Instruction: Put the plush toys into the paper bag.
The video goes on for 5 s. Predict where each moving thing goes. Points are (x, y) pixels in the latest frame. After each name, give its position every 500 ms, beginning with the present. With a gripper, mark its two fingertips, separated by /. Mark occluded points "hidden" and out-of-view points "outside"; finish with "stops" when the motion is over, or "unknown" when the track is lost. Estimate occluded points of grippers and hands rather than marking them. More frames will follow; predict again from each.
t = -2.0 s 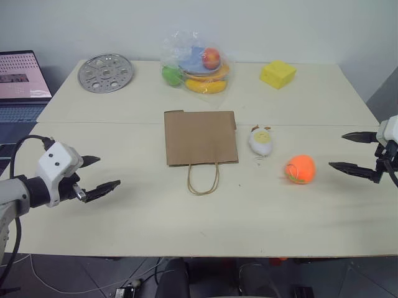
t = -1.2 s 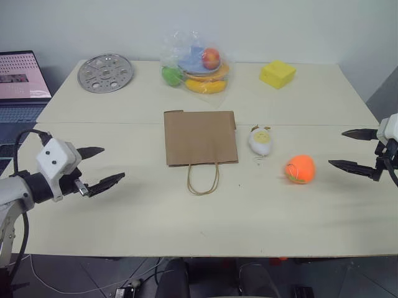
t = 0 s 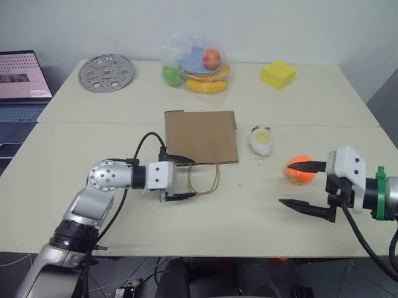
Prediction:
brown paper bag: (201, 138) (201, 138) (201, 138) (202, 138) (205, 133) (205, 132) (195, 123) (192, 121) (193, 126) (197, 131) (198, 133)
left gripper: (196, 162)/(197, 194) (199, 167)/(197, 197) (202, 177)/(200, 189) (202, 171)/(201, 173) (209, 134)/(209, 137) (207, 118)/(207, 120) (192, 61)/(194, 63) (185, 46)/(187, 48) (195, 88)/(195, 90) (203, 111)/(204, 114) (202, 119)/(203, 122)
right gripper: (287, 166)/(279, 200) (282, 176)/(274, 210) (280, 177)/(273, 211) (271, 176)/(263, 206) (229, 164)/(224, 176) (203, 147)/(201, 151) (205, 146)/(203, 149) (207, 143)/(205, 147) (210, 136)/(208, 138) (247, 141)/(240, 159) (258, 141)/(250, 161)

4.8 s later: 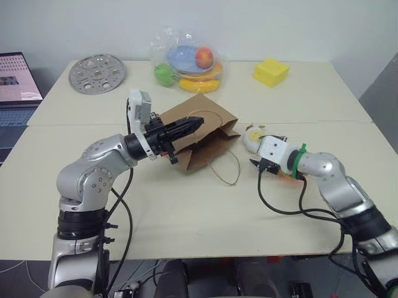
white and yellow egg plush toy: (256, 140) (250, 149) (245, 158) hidden (190, 143) (193, 144) (192, 146) stops
orange carrot plush toy: (294, 168) (297, 169) (299, 169) (301, 169) (302, 169) (302, 169) (301, 169) (264, 161) (218, 149) (209, 144) (213, 143)
left gripper: (203, 119)/(204, 121) (200, 120)/(201, 123) (197, 122)/(198, 124) (197, 117)/(198, 119) (195, 108)/(195, 111) (197, 106)/(197, 108) (198, 109)/(199, 112) (197, 107)/(199, 109) (197, 103)/(198, 106) stops
right gripper: (259, 137)/(249, 160) (256, 147)/(252, 162) (253, 156)/(254, 165) (202, 137)/(201, 146) (200, 129)/(194, 149) (269, 143)/(261, 172) (297, 158)/(290, 178) (265, 154)/(260, 168) (221, 145)/(218, 155) (210, 135)/(205, 150) (209, 126)/(200, 153)

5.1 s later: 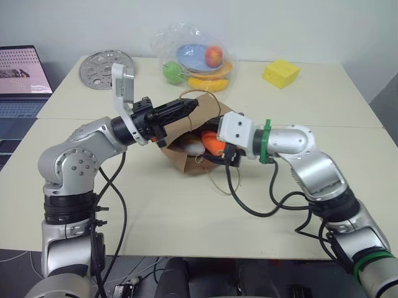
brown paper bag: (199, 133) (197, 134) (198, 135) (205, 131) (217, 134) (221, 134) (222, 133) (223, 132) (223, 132) (225, 132) (226, 133)
white and yellow egg plush toy: (192, 146) (190, 147) (190, 147) (199, 147) (209, 149) hidden hidden hidden hidden hidden hidden
orange carrot plush toy: (214, 143) (214, 142) (213, 143) (216, 135) (223, 134) (225, 134) (227, 132) (228, 132) (228, 132) (230, 132) hidden
left gripper: (197, 101)/(198, 104) (199, 100)/(201, 102) (198, 100)/(199, 102) (197, 81)/(198, 83) (203, 70)/(204, 73) (201, 74)/(205, 79) (185, 83)/(195, 95) (174, 102)/(186, 118) (178, 116)/(190, 134) (191, 125)/(204, 145) (201, 126)/(208, 137)
right gripper: (208, 124)/(199, 155) (245, 150)/(235, 176) (233, 164)/(229, 173) (240, 145)/(239, 147) (246, 124)/(246, 125) (253, 116)/(249, 121) (271, 111)/(260, 126) (283, 118)/(271, 144) (275, 135)/(268, 167) (271, 138)/(265, 172) (274, 139)/(266, 172)

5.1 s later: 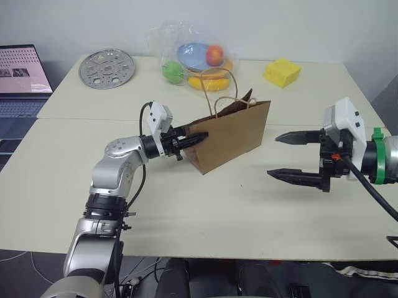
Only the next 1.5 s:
brown paper bag: (226, 133) (231, 139) (237, 144) (243, 150)
left gripper: (203, 126)/(208, 134) (203, 129)/(206, 139) (200, 131)/(204, 147) (197, 132)/(202, 155)
right gripper: (275, 139)/(267, 172) (288, 141)/(276, 173) (302, 144)/(288, 176) (317, 147)/(300, 179)

